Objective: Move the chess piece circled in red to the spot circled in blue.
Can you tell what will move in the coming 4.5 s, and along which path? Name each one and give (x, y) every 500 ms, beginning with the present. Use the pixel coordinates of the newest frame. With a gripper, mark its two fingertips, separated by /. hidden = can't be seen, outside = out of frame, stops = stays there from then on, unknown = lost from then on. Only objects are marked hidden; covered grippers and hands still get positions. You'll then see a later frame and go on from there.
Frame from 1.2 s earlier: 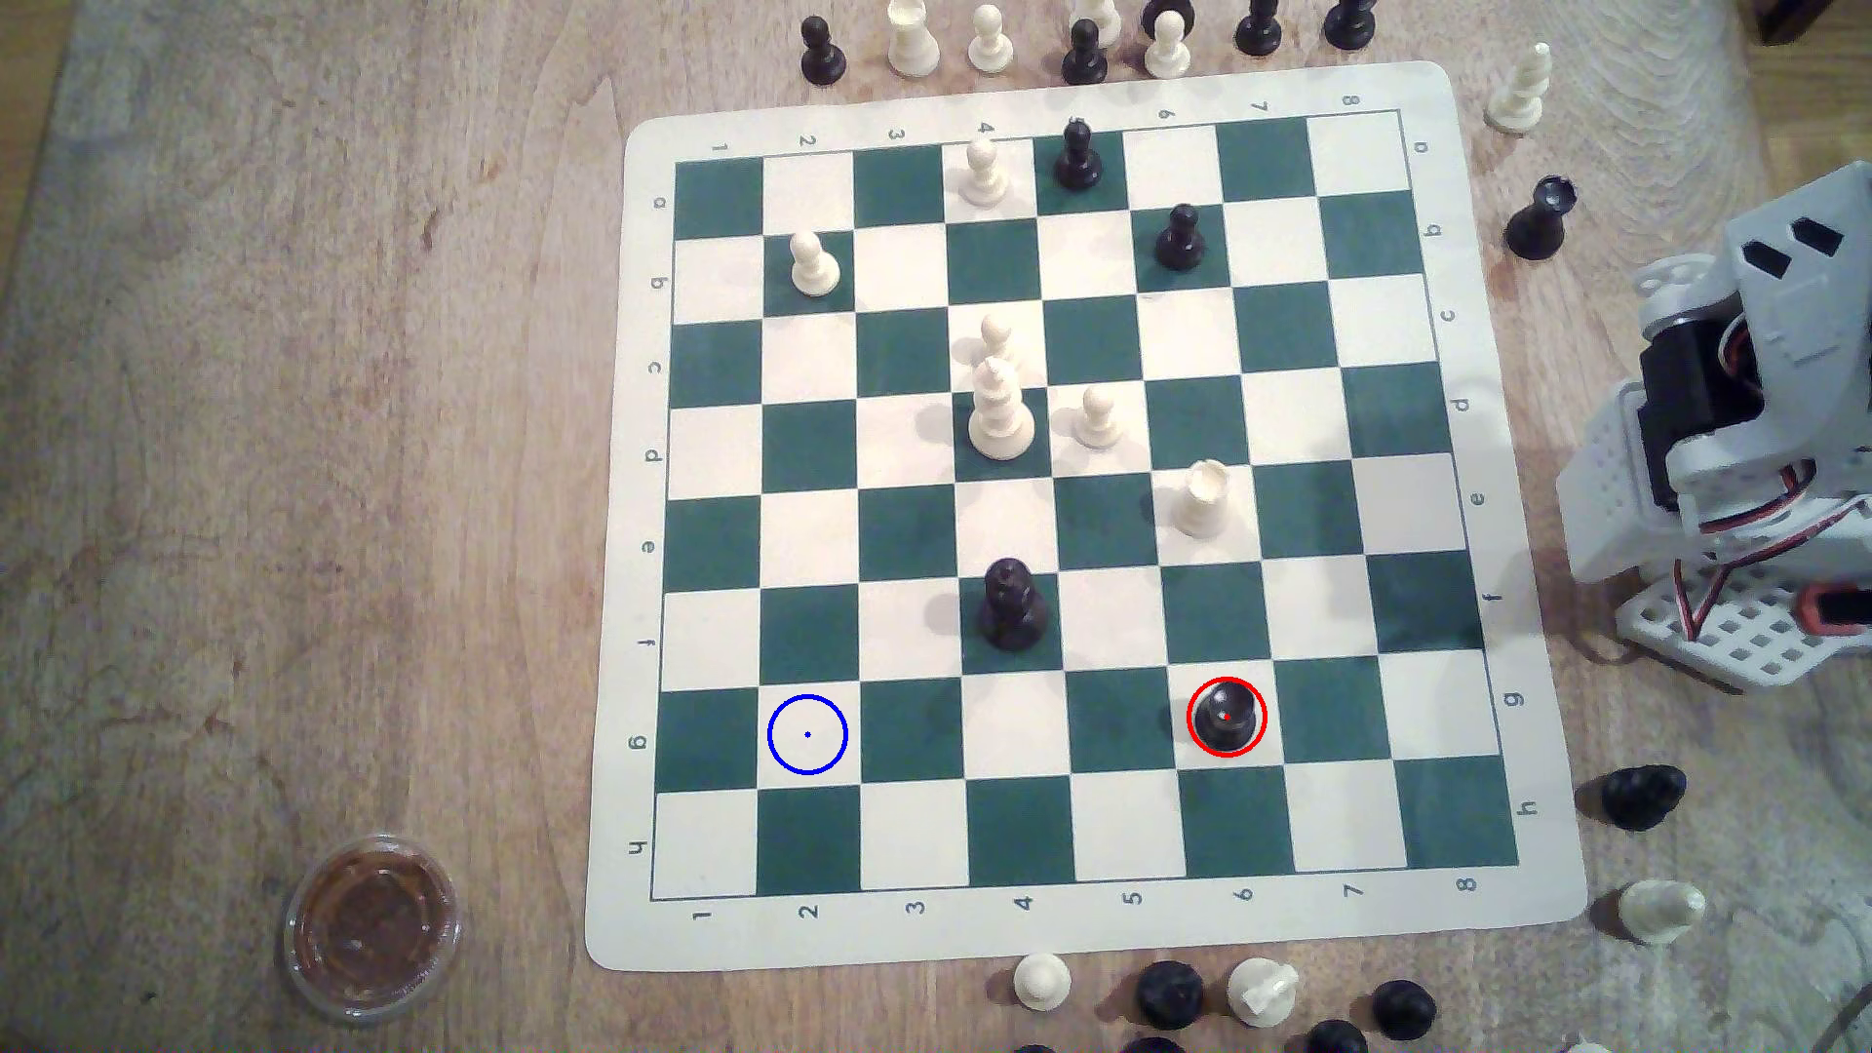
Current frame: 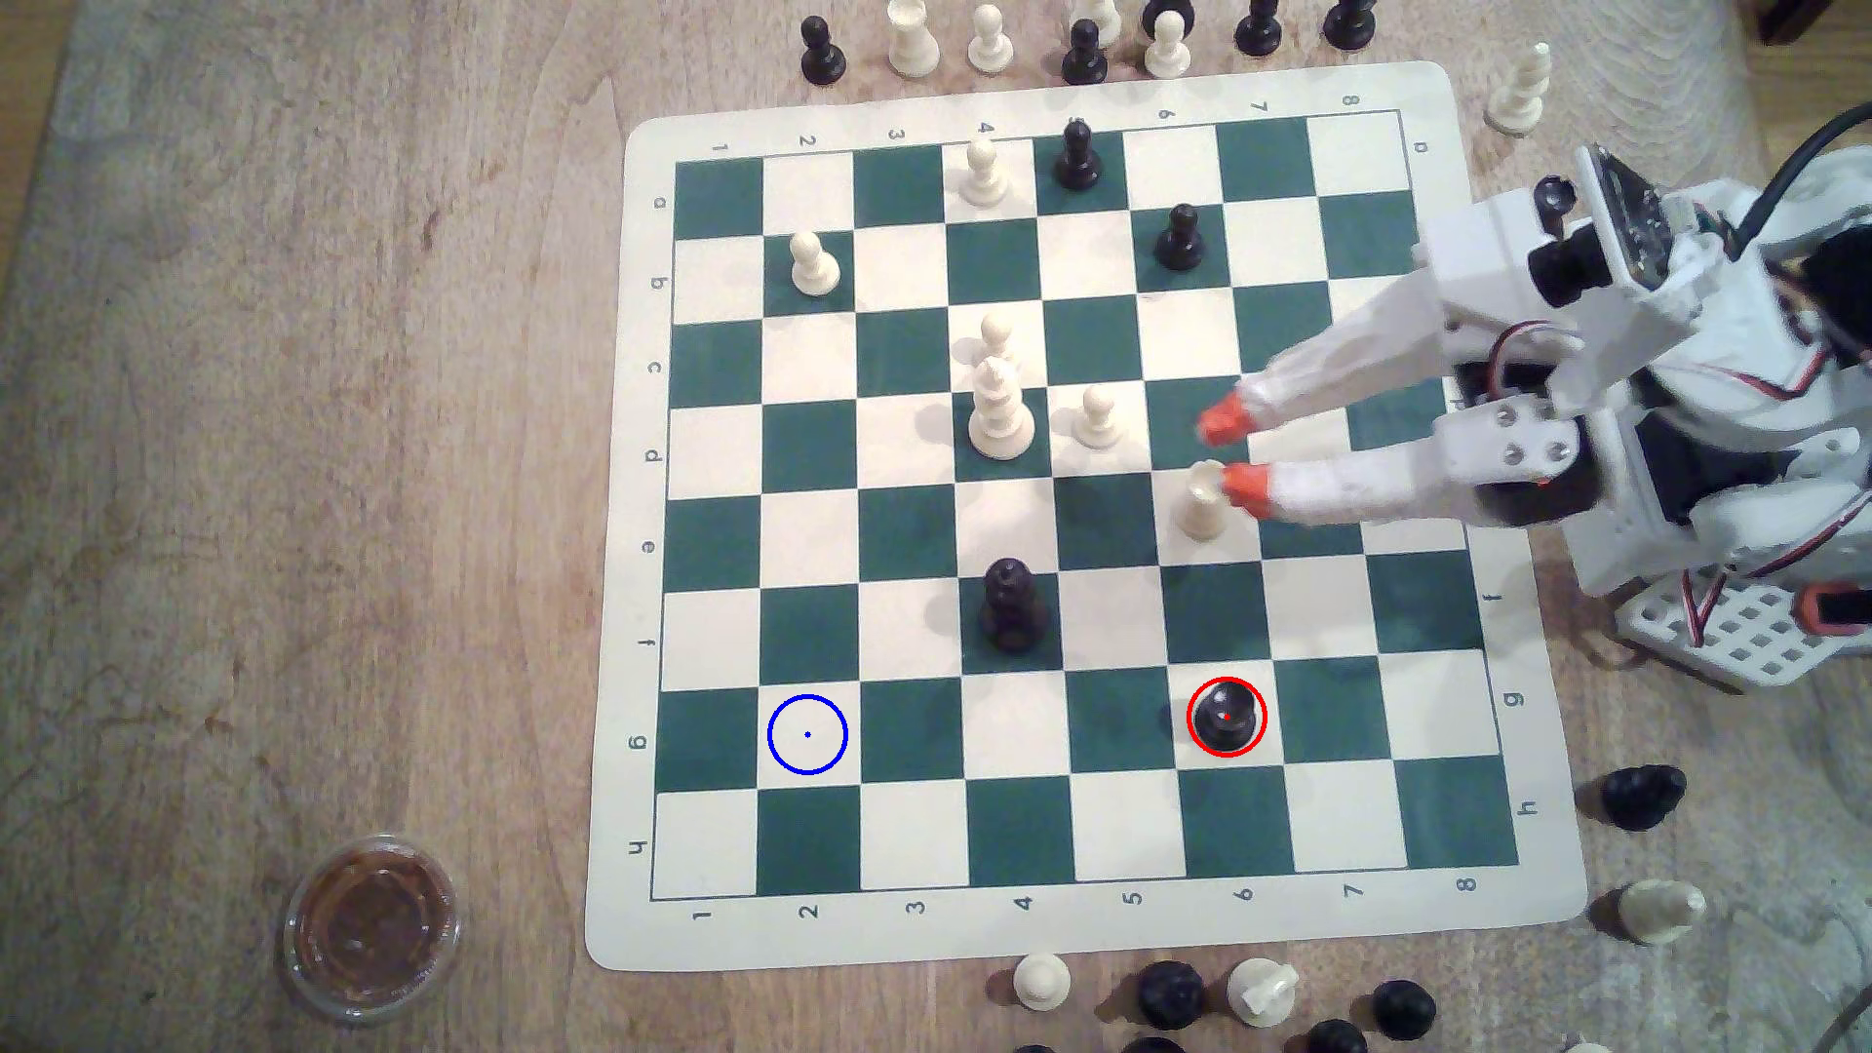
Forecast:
black chess rook: (1226, 714) (1226, 714) (1226, 714) (1226, 714) (1226, 714) (1223, 716) (1225, 726) (1115, 728) (976, 728) (838, 728)
gripper: (1201, 463)/(1207, 485) (1274, 614)/(1302, 668) (1300, 625)/(1333, 686) (1272, 687)/(1303, 740) (1219, 696)/(1243, 737) (1206, 703)/(1226, 739) (1219, 712)/(1233, 736) (1081, 727)/(1093, 753) (889, 708)/(897, 735) (809, 711)/(816, 737)

